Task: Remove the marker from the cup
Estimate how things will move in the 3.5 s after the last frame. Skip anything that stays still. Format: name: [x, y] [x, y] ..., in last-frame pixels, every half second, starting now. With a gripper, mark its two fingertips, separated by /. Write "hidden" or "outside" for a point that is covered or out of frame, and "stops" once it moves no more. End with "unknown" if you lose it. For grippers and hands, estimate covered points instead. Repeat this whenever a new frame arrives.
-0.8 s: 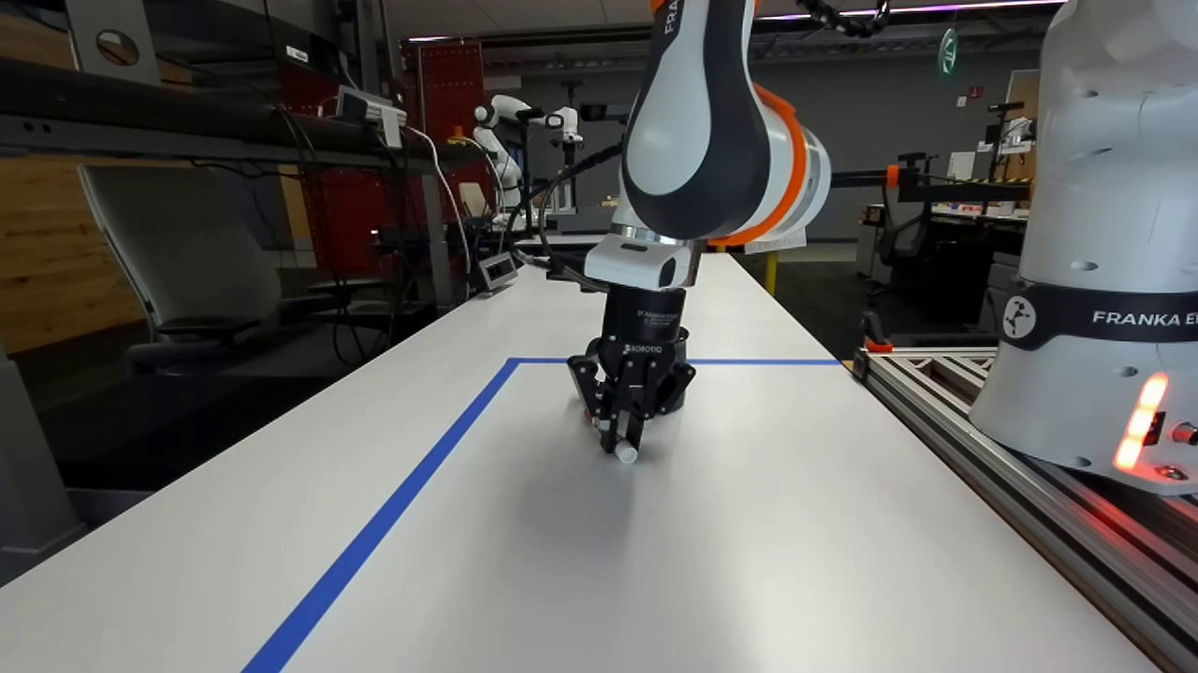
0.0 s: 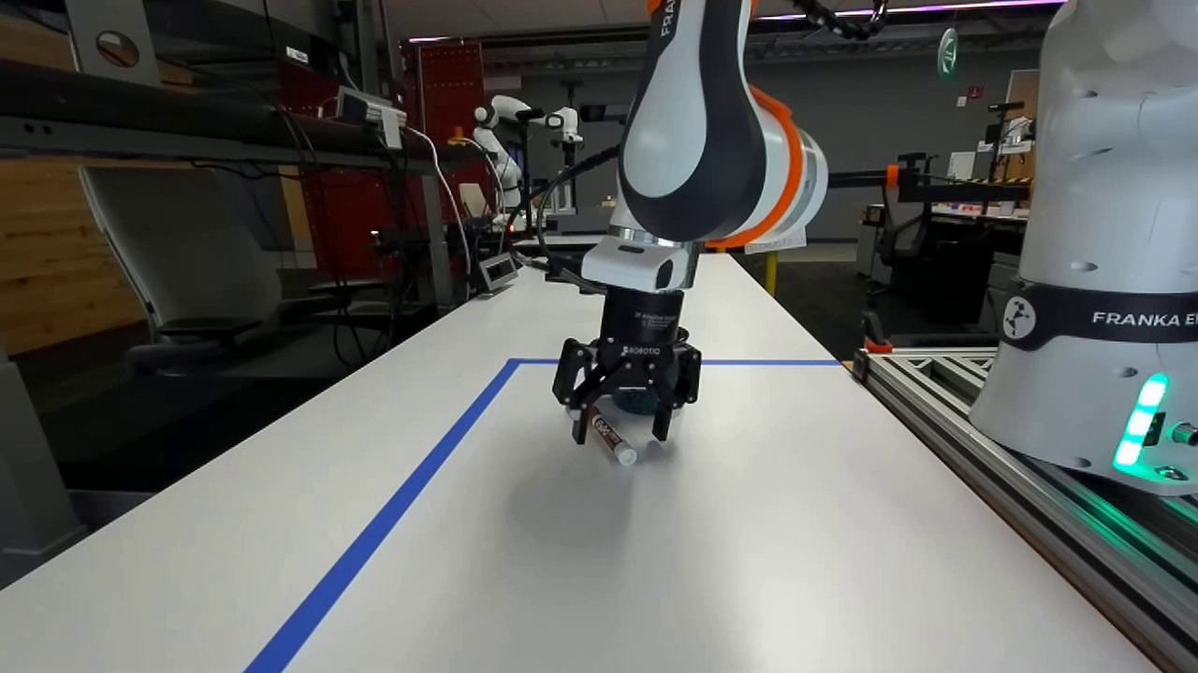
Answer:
gripper: [581, 441]/[654, 437] [594, 438]/[667, 434] [595, 437]/[668, 433] [595, 437]/[668, 433] [595, 437]/[668, 433] [585, 428]/[659, 425] [590, 425]/[664, 420] [568, 401]/[646, 401]

